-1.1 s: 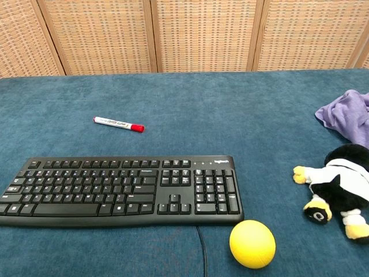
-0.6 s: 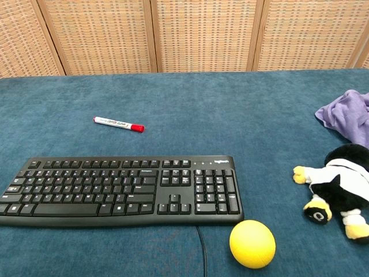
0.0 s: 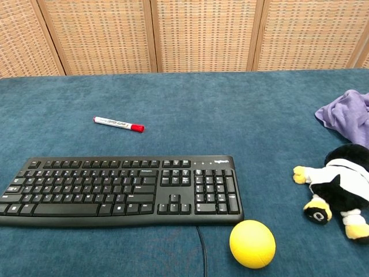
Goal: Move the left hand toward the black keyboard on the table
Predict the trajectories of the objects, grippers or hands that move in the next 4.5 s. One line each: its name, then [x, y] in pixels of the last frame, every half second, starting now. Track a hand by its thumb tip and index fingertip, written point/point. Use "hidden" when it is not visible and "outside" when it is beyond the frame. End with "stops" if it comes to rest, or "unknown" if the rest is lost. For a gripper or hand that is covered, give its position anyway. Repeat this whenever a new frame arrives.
left robot hand: outside outside outside [0, 189]/[12, 166] [0, 207]/[21, 185] [0, 214]/[30, 193] [0, 219]/[34, 197] [0, 220]/[35, 199] [0, 209]/[37, 187] [0, 153]/[43, 129]

